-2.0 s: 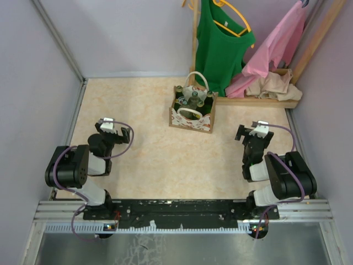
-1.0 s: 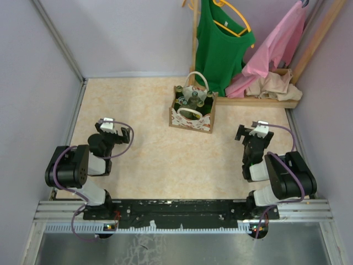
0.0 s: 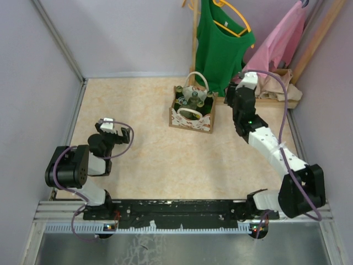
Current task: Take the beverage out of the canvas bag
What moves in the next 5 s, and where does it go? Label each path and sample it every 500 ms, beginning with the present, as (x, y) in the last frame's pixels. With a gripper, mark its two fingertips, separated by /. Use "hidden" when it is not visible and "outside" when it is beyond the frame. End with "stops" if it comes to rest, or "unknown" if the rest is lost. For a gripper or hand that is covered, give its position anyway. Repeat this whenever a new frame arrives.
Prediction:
green bottle with yellow label: (199, 113) (199, 113) (199, 113) (199, 113) (199, 113) (198, 112) (197, 107) (190, 98) (179, 111) (182, 148) (179, 147)
robot's right gripper: (231, 91)/(242, 92) (204, 95)/(218, 93) (192, 97)/(208, 94) (190, 101)/(204, 98) (195, 104)/(204, 103) (196, 103)/(201, 102) (194, 91)/(199, 90) (178, 76)/(183, 74) (169, 94)/(174, 90) (175, 136)/(179, 134) (173, 132)/(177, 130)

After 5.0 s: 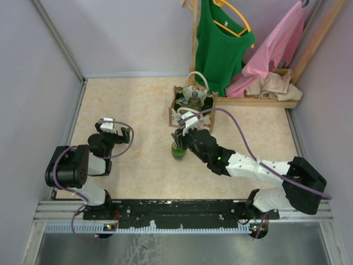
green glass bottle: (208, 104) (208, 104) (208, 104) (208, 104) (208, 104) (208, 104) (208, 104) (208, 104) (208, 104) (207, 92) (206, 101)
robot's right gripper: (173, 133)/(177, 130) (171, 134)/(175, 131) (165, 132)/(180, 123) (171, 85)/(187, 79) (204, 75)/(211, 75) (201, 85)/(213, 85) (205, 91)/(216, 91) (207, 94)/(211, 93) (206, 93)/(211, 93) (205, 76)/(210, 76) (199, 71)/(205, 69)

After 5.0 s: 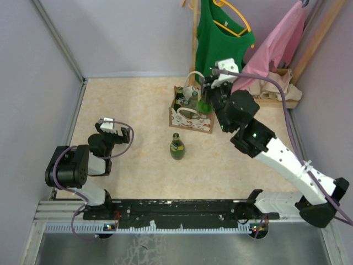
green glass bottle: (206, 102) (213, 132) (209, 149) (203, 146) (201, 146) stops
robot's right gripper: (202, 75)/(209, 73) (209, 114)/(214, 112) (205, 130)/(210, 129) (202, 129)/(206, 128) (194, 129)/(207, 126) (190, 116)/(207, 111) (205, 68)/(210, 67) (191, 83)/(198, 81) (190, 93)/(201, 90) (191, 96)/(198, 94) (193, 94)/(197, 93)

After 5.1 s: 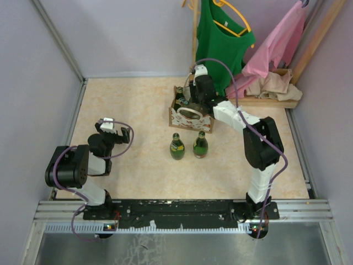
clear glass bottle: (195, 105) (198, 99) (207, 89) (219, 110) (227, 140) (223, 144) (220, 147) stops
robot's right gripper: (193, 94)/(197, 93) (196, 87)/(201, 86) (206, 70)/(212, 69) (237, 98)/(243, 99) (228, 128)/(233, 128) (222, 131)/(227, 131) (222, 132)/(226, 132) (217, 131)/(231, 131) (206, 92)/(220, 92) (186, 77)/(199, 75) (176, 87)/(188, 84)

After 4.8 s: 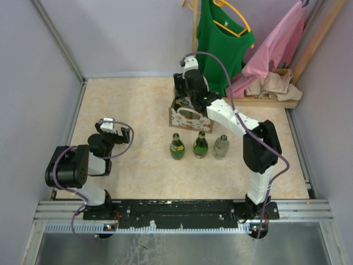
clear glass bottle: (185, 110) (185, 110) (185, 110) (185, 110) (185, 110) (185, 110) (188, 108) (209, 91) (211, 127) (215, 155) (212, 164)
robot's right gripper: (178, 85)/(190, 83) (176, 88)/(188, 85) (181, 101)/(193, 98) (182, 100)/(191, 98) (181, 102)/(190, 100) (183, 103)/(187, 101) (188, 98)/(192, 96) (207, 72)/(212, 71) (212, 100)/(219, 99) (209, 136)/(215, 135) (210, 149)/(215, 148)

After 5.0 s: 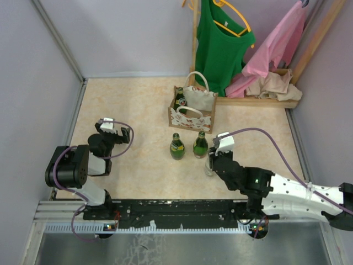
green labelled bottle: (180, 100) (180, 100) (180, 100) (180, 100) (180, 100) (180, 100) (180, 100) (180, 100) (180, 100) (181, 96) (176, 90)
robot's right gripper: (210, 150)/(215, 149) (208, 151)/(213, 150) (201, 150)/(213, 147) (194, 131)/(204, 128) (185, 86)/(192, 84) (172, 89)/(180, 87) (172, 93)/(184, 89) (177, 90)/(183, 88) (178, 89)/(182, 88) (177, 84)/(182, 82) (172, 71)/(177, 68)

